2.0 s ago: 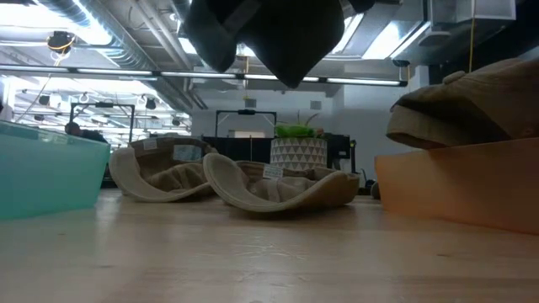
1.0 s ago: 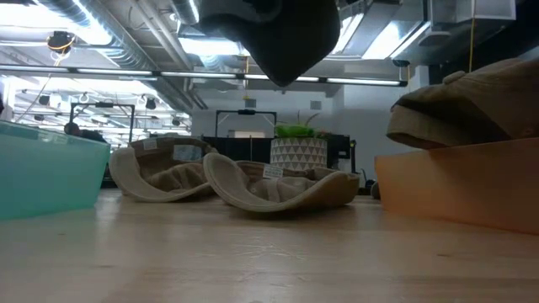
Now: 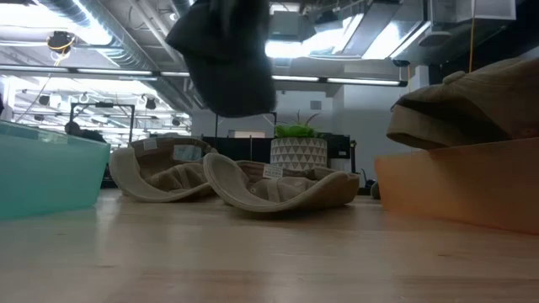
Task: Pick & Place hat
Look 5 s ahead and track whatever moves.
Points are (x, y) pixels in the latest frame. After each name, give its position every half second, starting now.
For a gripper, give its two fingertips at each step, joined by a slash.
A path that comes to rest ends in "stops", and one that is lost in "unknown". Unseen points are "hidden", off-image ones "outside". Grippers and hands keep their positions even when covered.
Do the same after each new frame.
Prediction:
dark charcoal baseball cap: (223, 49) (210, 51) (125, 25) (46, 52) (32, 63) (18, 74) (4, 84) (3, 93) stops
robot's right gripper: outside outside outside outside outside outside outside outside/(317, 3) outside/(318, 8) (295, 1)/(314, 22) (315, 77)/(334, 85)

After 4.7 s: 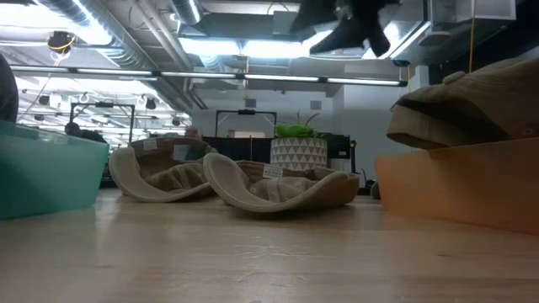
blue-gray baseball cap: (406, 180) (406, 180) (406, 180) (406, 180) (406, 180) (405, 180) (402, 177) (381, 155) (334, 107) (286, 65) (272, 89)
robot's left gripper: outside outside (227, 28)/(227, 24) (218, 28)/(217, 19) (213, 43)/(211, 34) stops
robot's right gripper: (288, 28)/(307, 46) (344, 85)/(363, 88) (395, 91)/(416, 86) (435, 128)/(455, 118) (450, 156)/(470, 148) (445, 167)/(463, 159) (435, 165)/(436, 165) (397, 138)/(399, 138) (339, 57)/(340, 58) (314, 17)/(314, 18) (283, 22)/(283, 24)

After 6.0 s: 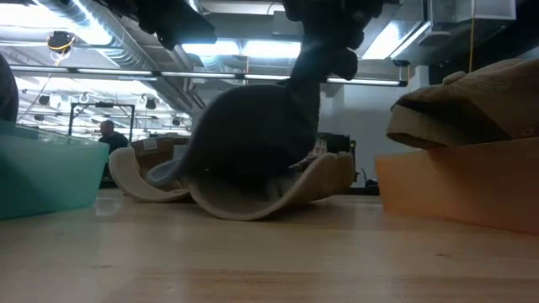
blue-gray baseball cap: (244, 136) (261, 158) (260, 158) (261, 159) (261, 159) (259, 159) (254, 158) (247, 155) (234, 145) (219, 131) (218, 125)
robot's left gripper: (215, 39)/(213, 32) (214, 36)/(211, 28) (214, 36)/(211, 28) (214, 38)/(210, 30) (213, 40)/(209, 32) (212, 41)/(209, 33) (212, 41)/(209, 33) (212, 41)/(209, 34) (221, 20)/(220, 11) (245, 53)/(243, 38) (243, 73)/(240, 62)
robot's right gripper: (290, 76)/(292, 80) (295, 33)/(302, 58) (290, 82)/(304, 93) (300, 134)/(315, 137) (295, 160)/(309, 160) (292, 162)/(306, 163) (295, 169)/(303, 170) (301, 158)/(302, 158) (276, 90)/(276, 90) (274, 81)/(274, 81) (270, 75)/(270, 75)

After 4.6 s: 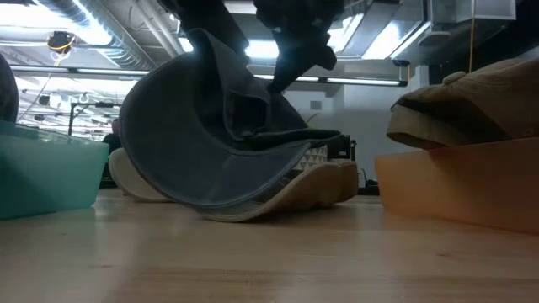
blue-gray baseball cap: (216, 128) (218, 124) (220, 121) (201, 98) (172, 67) (169, 66) (169, 66) (182, 62) (192, 64) (192, 71) (191, 77)
tan baseball cap with white label: (270, 190) (281, 189) (292, 187) (297, 187) stops
robot's left gripper: (247, 62)/(246, 50) (239, 76)/(235, 67) (226, 84)/(224, 82) (201, 57)/(201, 57) (179, 14)/(179, 14) (178, 12)/(178, 12) (178, 12)/(178, 12) (191, 13)/(191, 13) (194, 11)/(194, 11) (183, 20)/(182, 20) (186, 17)/(183, 16)
robot's right gripper: (274, 80)/(274, 80) (266, 68)/(266, 68) (245, 29)/(245, 29) (242, 24)/(248, 31) outside outside outside outside outside outside (218, 7)/(219, 7)

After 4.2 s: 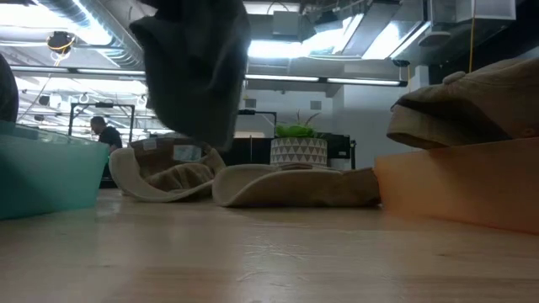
blue-gray baseball cap: (193, 67) (192, 73) (190, 79) (182, 80) (163, 74) (140, 76) (61, 46) (45, 58) (33, 67) (8, 67) (3, 67)
robot's left gripper: (188, 18)/(188, 18) (183, 19)/(182, 19) (190, 13)/(184, 9) (208, 13)/(198, 8) (197, 27)/(193, 26) (177, 29)/(177, 29) outside outside (40, 12)/(38, 11) outside outside
robot's right gripper: outside outside (218, 8)/(219, 8) (205, 1)/(206, 1) outside outside outside outside outside/(226, 0) stops

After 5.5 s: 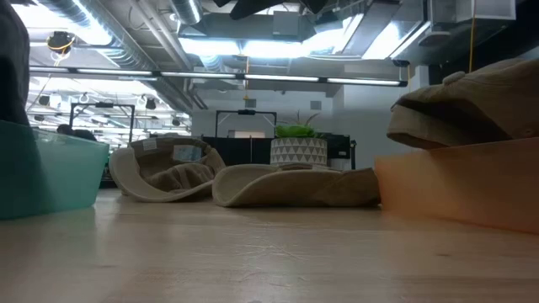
blue-gray baseball cap: (3, 72) (3, 72) (3, 72) (0, 139) stops
robot's left gripper: outside outside (73, 23)/(62, 19) outside outside (94, 22)/(94, 22) (160, 64)/(160, 64) (143, 114)/(145, 115) (138, 121)/(149, 125) (135, 140)/(144, 148) (135, 154)/(135, 155)
robot's right gripper: outside/(232, 7) outside/(234, 7) outside/(234, 7) outside/(235, 8) outside/(235, 9) (224, 19)/(237, 28) (244, 61)/(256, 66) (252, 81)/(264, 84) (241, 77)/(254, 81) stops

